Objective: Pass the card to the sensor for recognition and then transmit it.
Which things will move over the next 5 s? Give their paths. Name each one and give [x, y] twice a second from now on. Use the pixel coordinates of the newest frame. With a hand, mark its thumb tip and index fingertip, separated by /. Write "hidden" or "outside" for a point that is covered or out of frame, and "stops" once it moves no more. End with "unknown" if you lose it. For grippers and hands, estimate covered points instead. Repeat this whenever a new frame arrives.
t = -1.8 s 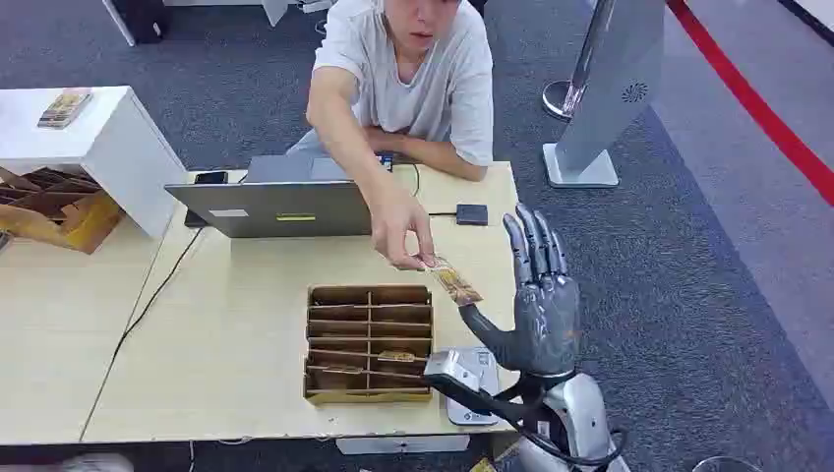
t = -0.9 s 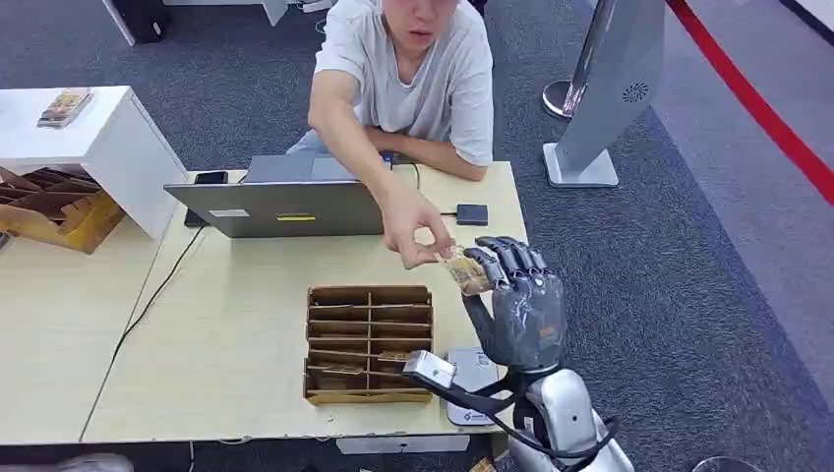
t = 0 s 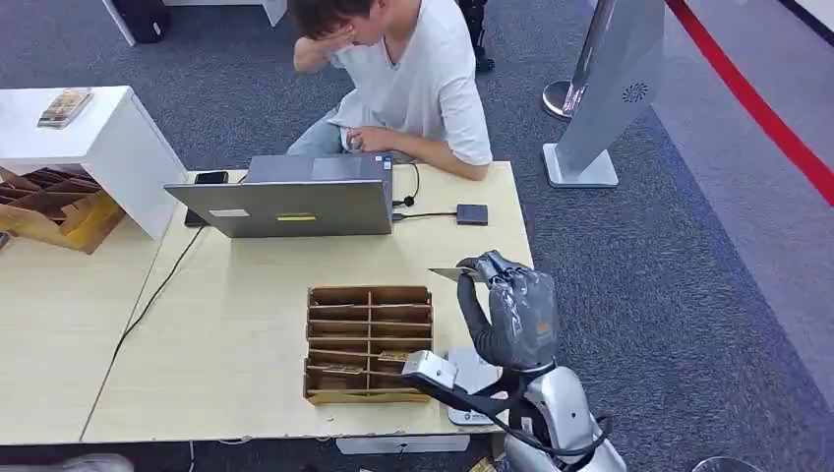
yellow printed card: [455, 274] [405, 335] [399, 379] [412, 390] [427, 399] [446, 396] [462, 386] [468, 379] [471, 373] [473, 370] [475, 367]
robot hand: [464, 278]/[460, 265] [417, 335]/[422, 314] [410, 377]/[420, 355] [424, 387]/[430, 366] [438, 395]/[443, 375] [457, 392]/[459, 372] [469, 385]/[467, 366] [474, 380]/[470, 361] [476, 375]/[473, 356] [476, 373]/[475, 353] [475, 371]/[478, 350]
human hand on the left: [349, 40]/[353, 29] [325, 8]/[322, 0] outside outside [311, 50]/[319, 44] outside outside outside [289, 7]/[280, 0] [331, 49]/[325, 48] [384, 103]/[381, 108]
human hand on the right: [351, 132]/[351, 142] [336, 87]/[330, 96] [366, 1]/[356, 0] [350, 22]/[336, 22] [340, 38]/[324, 43] [352, 64]/[340, 71] [358, 79]/[346, 85] [368, 51]/[363, 52] [379, 13]/[384, 9] [361, 42]/[365, 42] [335, 87]/[336, 95]

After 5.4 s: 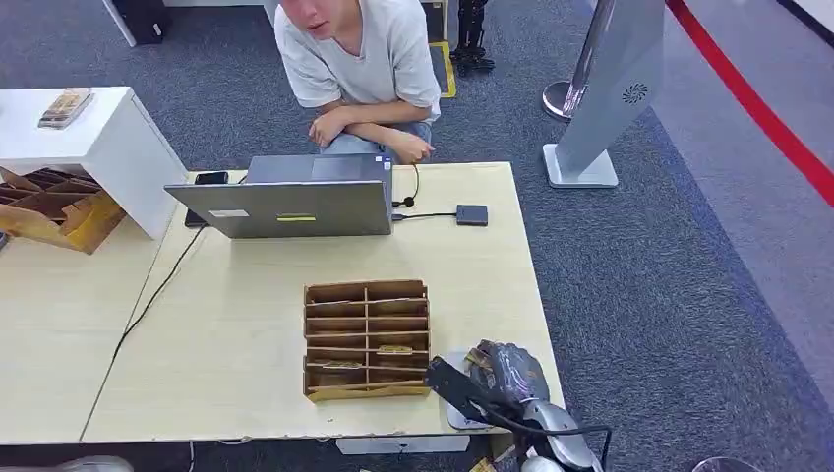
yellow printed card: [477, 365] [474, 361] [472, 357] [472, 352] [476, 346] [480, 340] [483, 313] [477, 278] [449, 256] [432, 252] [419, 244]
robot hand: [474, 369]/[480, 348] [473, 365]/[478, 344] [471, 361]/[476, 340] [473, 355]/[477, 335] [480, 347]/[483, 329] [486, 339]/[490, 322] [486, 315]/[490, 299] [483, 282]/[485, 267] [456, 259]/[454, 243] [438, 256]/[437, 240] [413, 262]/[413, 237]
human hand on the right: [314, 124]/[313, 137] [314, 124]/[312, 137] [314, 124]/[311, 137] [319, 118]/[312, 133] [332, 102]/[315, 123] [345, 86]/[319, 113] [390, 140]/[367, 171] [409, 219]/[422, 232] [397, 241]/[419, 259] [395, 227]/[400, 272] [396, 241]/[400, 264]

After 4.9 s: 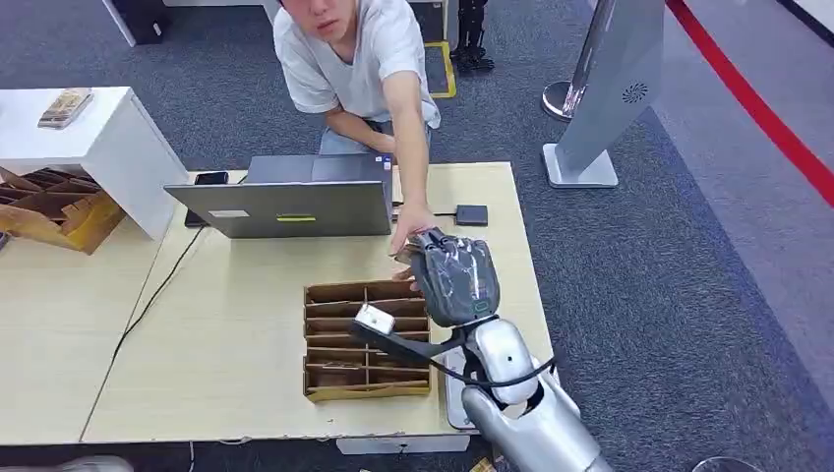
yellow printed card: [416, 256] [430, 200] [444, 144] [434, 152] [429, 155] [422, 154] [418, 156] [416, 156] [413, 154] [424, 150] [423, 149]
robot hand: [417, 258]/[414, 239] [395, 277]/[407, 229] [373, 295]/[400, 218] [375, 304]/[395, 221] [395, 314]/[390, 234] [399, 322]/[386, 242] [396, 317]/[385, 257] [395, 306]/[389, 277] [395, 304]/[392, 282] [394, 307]/[390, 280] [381, 311]/[370, 272]
human hand on the left: [410, 146]/[412, 158] [417, 149]/[416, 160] [424, 152]/[420, 161] [430, 155]/[429, 162] [426, 156]/[424, 163] [422, 155]/[421, 163] [418, 155]/[416, 163] [417, 149]/[414, 161] [419, 140]/[419, 157] [429, 138]/[434, 154] [425, 134]/[428, 152]
human hand on the right: [392, 253]/[395, 276] [412, 195]/[422, 215] [432, 138]/[449, 153] [426, 145]/[440, 159] [418, 146]/[434, 160] [411, 142]/[425, 158] [401, 139]/[415, 156] [384, 135]/[397, 149] [351, 133]/[361, 142] [311, 132]/[310, 150] [309, 132]/[309, 149]

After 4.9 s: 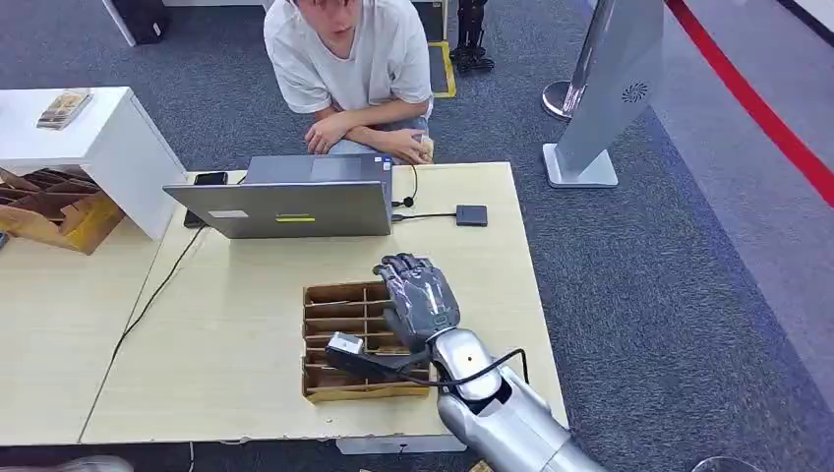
robot hand: [387, 312]/[375, 270] [358, 306]/[349, 281] [359, 305]/[350, 281] [367, 304]/[358, 278] [375, 306]/[366, 272] [383, 315]/[370, 256] [389, 321]/[375, 246] [390, 315]/[378, 259] [392, 310]/[382, 271] [392, 306]/[388, 282] [394, 305]/[390, 283]

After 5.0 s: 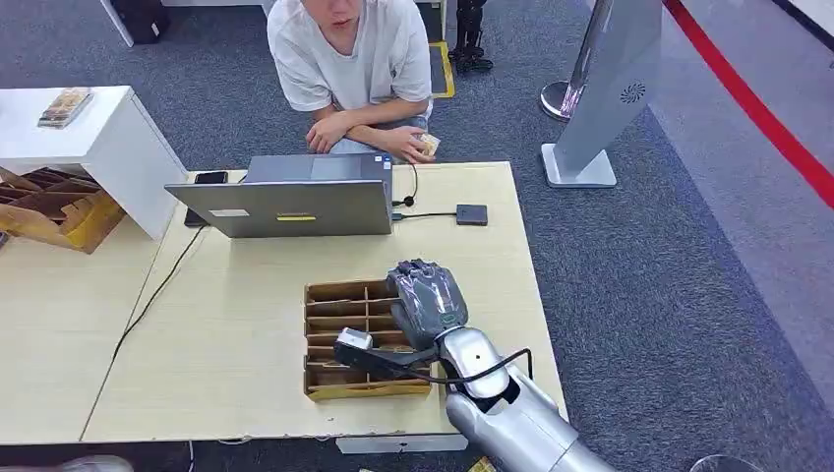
thin card: [395, 301] [395, 301] [395, 301] [397, 298] [397, 297] [397, 296] [403, 283] [407, 269] [406, 259] [395, 236] [379, 204]
robot hand: [394, 305]/[390, 283] [395, 308]/[391, 286] [396, 309]/[392, 286] [397, 305]/[393, 287] [397, 304]/[394, 288] [397, 302]/[394, 286] [395, 289]/[394, 273] [394, 274]/[393, 260] [394, 265]/[392, 251] [390, 243]/[389, 228] [383, 214]/[385, 196]
human hand on the right: [309, 132]/[310, 149] [309, 132]/[310, 149] [309, 132]/[310, 149] [309, 132]/[310, 149] [310, 132]/[310, 149] [310, 132]/[310, 149] [309, 132]/[310, 149] [320, 125]/[319, 136] [338, 113]/[334, 114] [348, 130]/[348, 132] [353, 165]/[361, 177]

